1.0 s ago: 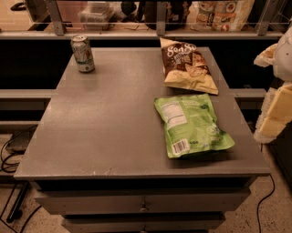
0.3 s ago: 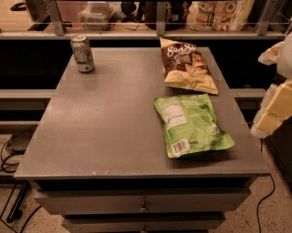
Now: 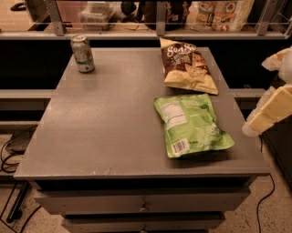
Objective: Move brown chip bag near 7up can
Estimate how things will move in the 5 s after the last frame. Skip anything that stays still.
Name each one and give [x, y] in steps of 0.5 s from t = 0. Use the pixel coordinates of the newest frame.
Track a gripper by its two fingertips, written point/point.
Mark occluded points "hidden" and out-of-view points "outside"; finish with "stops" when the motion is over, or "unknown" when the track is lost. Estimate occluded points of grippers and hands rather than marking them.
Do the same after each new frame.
brown chip bag: [187, 67] [187, 67] [187, 67] [187, 67] [187, 67] [186, 67] [186, 67] [185, 65] [182, 59] [162, 53] [142, 54]
robot gripper: [247, 131]/[249, 120] [231, 105]/[235, 95] [224, 94]/[229, 85] [215, 92]/[220, 82] [198, 86]/[205, 76] [188, 84]/[196, 74] [178, 82]/[186, 71] [170, 79]/[178, 68] [166, 71]/[172, 64] [147, 63]/[152, 57] [126, 63]/[131, 57]

